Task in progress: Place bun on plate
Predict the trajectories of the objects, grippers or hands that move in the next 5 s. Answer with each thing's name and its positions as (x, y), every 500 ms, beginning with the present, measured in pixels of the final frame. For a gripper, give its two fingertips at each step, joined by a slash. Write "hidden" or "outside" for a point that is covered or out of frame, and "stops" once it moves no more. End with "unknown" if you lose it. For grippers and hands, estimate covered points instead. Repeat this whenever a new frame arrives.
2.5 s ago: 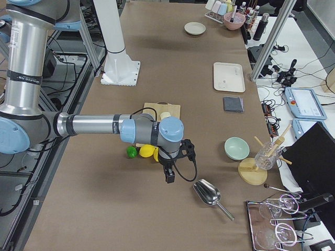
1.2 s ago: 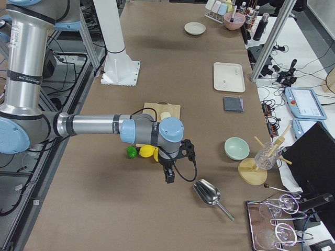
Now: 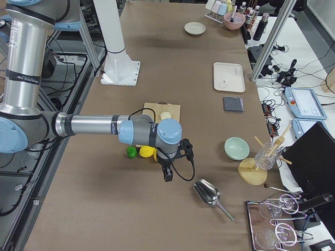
round cream plate: (195, 28) (195, 28) (195, 28) (195, 28) (194, 28) (193, 28) (193, 33) (194, 39) (193, 48) (189, 62) (187, 68)
robot's left gripper: outside/(179, 2) (189, 3)/(188, 7) (193, 13)/(193, 17) (192, 20)/(192, 24) (192, 22)/(191, 26) (191, 24)/(191, 25) (193, 24)/(194, 24) (195, 27)/(195, 27) (190, 42)/(190, 42) (184, 58)/(184, 58) (182, 64)/(182, 65)
robot's right gripper: (162, 160)/(166, 178) (161, 157)/(166, 175) (161, 156)/(165, 174) (160, 157)/(164, 175) (160, 157)/(164, 176) (161, 156)/(166, 174) (165, 155)/(171, 172) (169, 145)/(176, 162) (172, 125)/(177, 140) (173, 112)/(177, 126) (169, 108)/(172, 121)

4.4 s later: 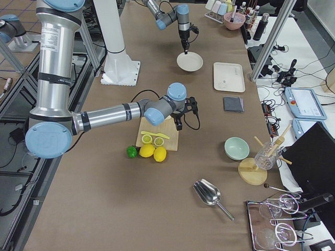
round cream plate: (189, 61) (188, 67) (186, 73) stops
pale bun: (165, 116) (165, 116) (165, 116) (165, 116) (167, 115) (168, 112) (175, 95) (182, 78) (184, 72) (184, 74) (183, 74)
robot's left gripper: (185, 56)/(185, 56) (182, 64)/(182, 64) (181, 65)/(182, 66) (180, 64)/(182, 66) (180, 63)/(183, 66) (183, 57)/(185, 60) (189, 36)/(190, 39) (189, 25)/(190, 28) stops
robot's right gripper: (174, 114)/(178, 128) (170, 109)/(174, 121) (164, 109)/(167, 120) (163, 111)/(165, 121) (164, 115)/(165, 119) (172, 105)/(173, 108) (184, 78)/(185, 81) (184, 70)/(185, 73) (183, 72)/(183, 75) (182, 73)/(183, 77) (184, 69)/(185, 78)

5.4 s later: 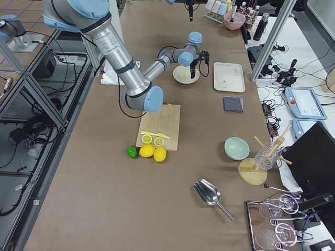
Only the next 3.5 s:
robot's left gripper: (190, 18)/(190, 22) (191, 6)/(190, 9) (183, 0)/(182, 4) outside/(178, 2) stops
robot's right gripper: (191, 69)/(192, 79) (194, 100)/(198, 112) (192, 147)/(198, 162) (183, 171)/(191, 188) (179, 176)/(185, 193) (177, 177)/(184, 195) stops

